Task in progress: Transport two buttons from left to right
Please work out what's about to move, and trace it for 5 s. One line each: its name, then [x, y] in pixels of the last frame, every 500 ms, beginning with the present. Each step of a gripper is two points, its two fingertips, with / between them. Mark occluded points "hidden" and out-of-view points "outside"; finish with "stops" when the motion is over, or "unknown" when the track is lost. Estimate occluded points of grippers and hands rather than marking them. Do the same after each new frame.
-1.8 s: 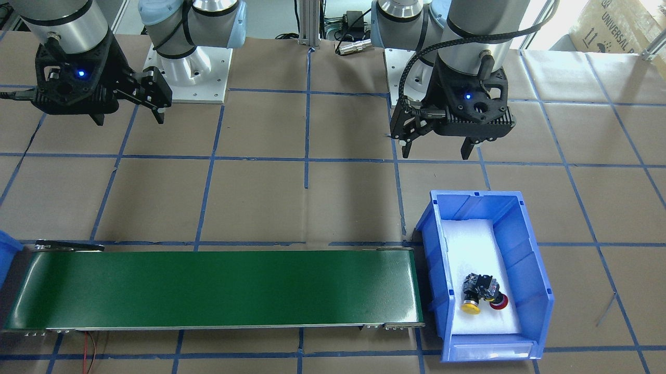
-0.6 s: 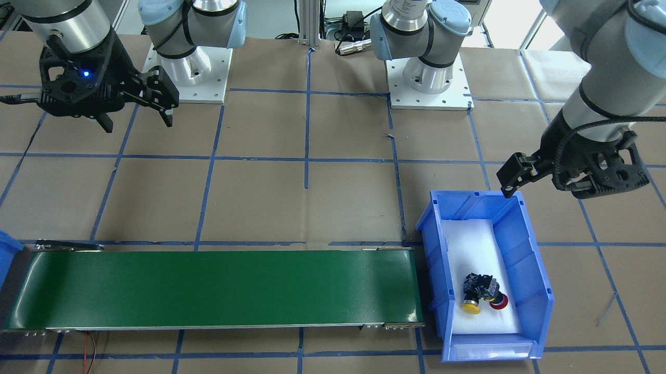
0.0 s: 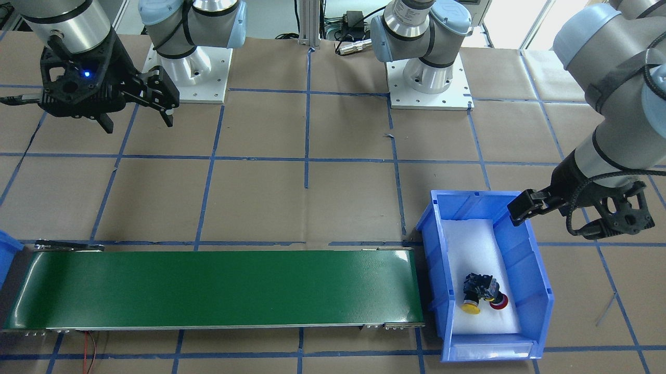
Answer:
red push button: [494, 293] [494, 293] [494, 293] [494, 293] [494, 293] [494, 293] [494, 293] [494, 293] [500, 290] [505, 286] [482, 282]
robot's left gripper: [558, 213]/[514, 222] [545, 258]/[502, 267] [532, 286]/[492, 295] [514, 281]/[477, 294] [505, 275]/[470, 290] [506, 273]/[471, 288] [504, 274]/[471, 289] [496, 280]/[475, 290] [494, 282]/[477, 290] [505, 273]/[487, 281] [511, 252]/[492, 260]

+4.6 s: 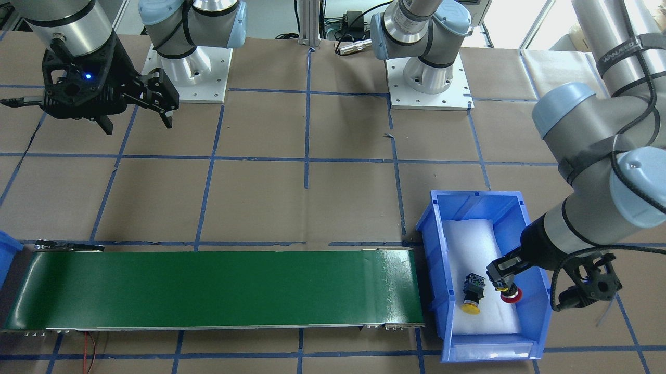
red push button: [506, 286] [475, 282] [444, 277] [413, 277] [380, 279] [347, 282] [333, 283] [326, 283] [319, 283] [312, 283] [304, 283]
robot's left gripper: [508, 268]/[491, 276] [507, 249]/[486, 256] [455, 244]/[433, 252] [412, 258]/[391, 265] [382, 268]/[362, 274] [393, 263]/[350, 276] [475, 278]/[427, 289] [539, 284]/[491, 290] [528, 298]/[481, 298] [514, 301]/[474, 300] [498, 294]/[468, 293]
robot's right gripper: [169, 125]/[115, 131] [169, 125]/[115, 131] [170, 125]/[116, 131] [170, 126]/[117, 132] [170, 126]/[117, 132] [170, 126]/[117, 132] [170, 126]/[117, 132] [170, 126]/[117, 132] [171, 127]/[118, 133] [192, 141]/[139, 151] [231, 167]/[183, 183]

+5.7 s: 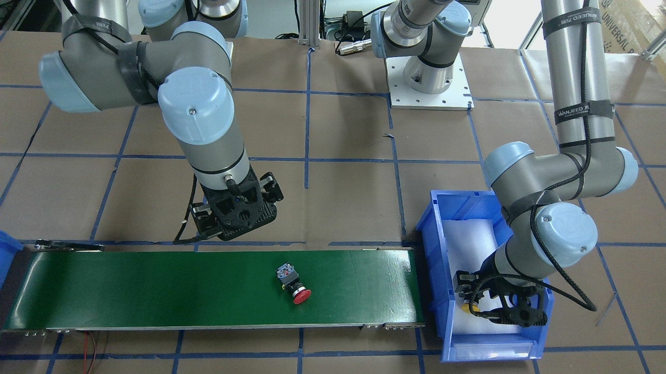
red push button: [293, 284] [287, 284] [280, 284] [273, 285] [266, 285] [260, 286] [231, 287] [172, 290] [82, 276] [1, 255] hidden
yellow push button: [472, 294] [472, 294] [476, 296] [481, 293] [495, 269] [483, 253] [449, 254] [413, 269] [391, 279] [385, 284] [377, 284]
robot's left gripper: [489, 293]/[461, 292] [486, 294]/[459, 293] [484, 295]/[462, 295] [491, 296]/[473, 296] [504, 271]/[485, 272] [503, 244]/[483, 246] [455, 251]/[435, 254] [421, 266]/[403, 268] [405, 272]/[385, 273] [429, 268]/[383, 272] [476, 227]/[426, 235]
robot's right gripper: [267, 211]/[223, 230] [286, 234]/[246, 254] [287, 242]/[249, 263] [285, 249]/[247, 269] [279, 254]/[242, 274] [273, 259]/[238, 279] [263, 266]/[245, 277] [223, 272]/[203, 281] [104, 258]/[79, 263] outside outside

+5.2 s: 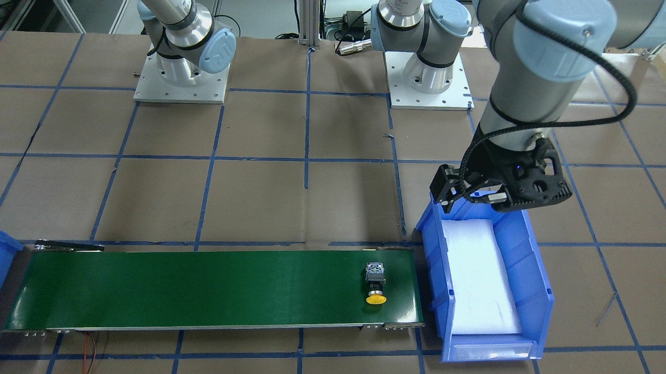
yellow push button: [375, 284] [368, 284] [362, 284] [356, 284] [349, 284] [343, 284] [336, 284] [330, 284] [323, 284] [316, 284] [310, 285]
robot's left gripper: [495, 204]/[443, 213] [519, 179]/[466, 187] [518, 183]/[466, 191] [518, 179]/[466, 187] [511, 165]/[459, 171] [501, 150]/[451, 154] stops

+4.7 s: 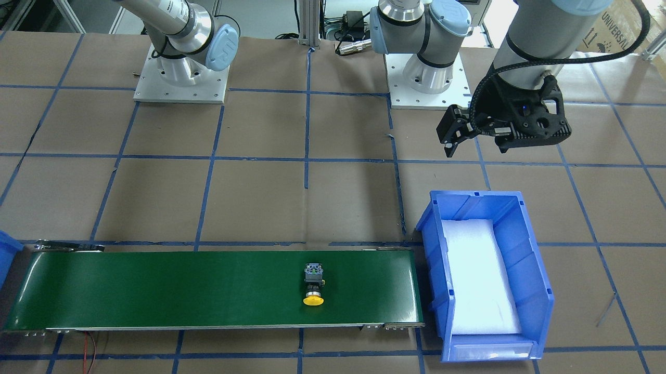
yellow push button: [313, 285] [306, 285] [299, 285] [292, 285] [286, 285] [279, 285] [273, 286] [267, 286] [261, 286] [233, 291] [204, 296]
robot's right gripper: outside outside [78, 274]/[38, 282] [157, 266]/[123, 267] [214, 263]/[179, 260] [243, 264]/[211, 259] [272, 268]/[240, 261] [280, 269]/[249, 264] [275, 275]/[245, 271] [267, 280]/[243, 277] [249, 284]/[231, 282]

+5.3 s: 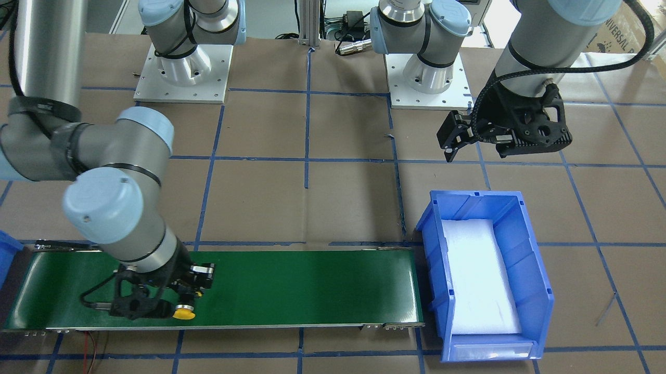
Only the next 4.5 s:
yellow push button: [186, 299] [76, 275] [1, 259] hidden hidden hidden hidden hidden hidden hidden
robot's right gripper: [205, 287]/[185, 287] [96, 268]/[73, 269] outside outside outside outside outside outside outside outside

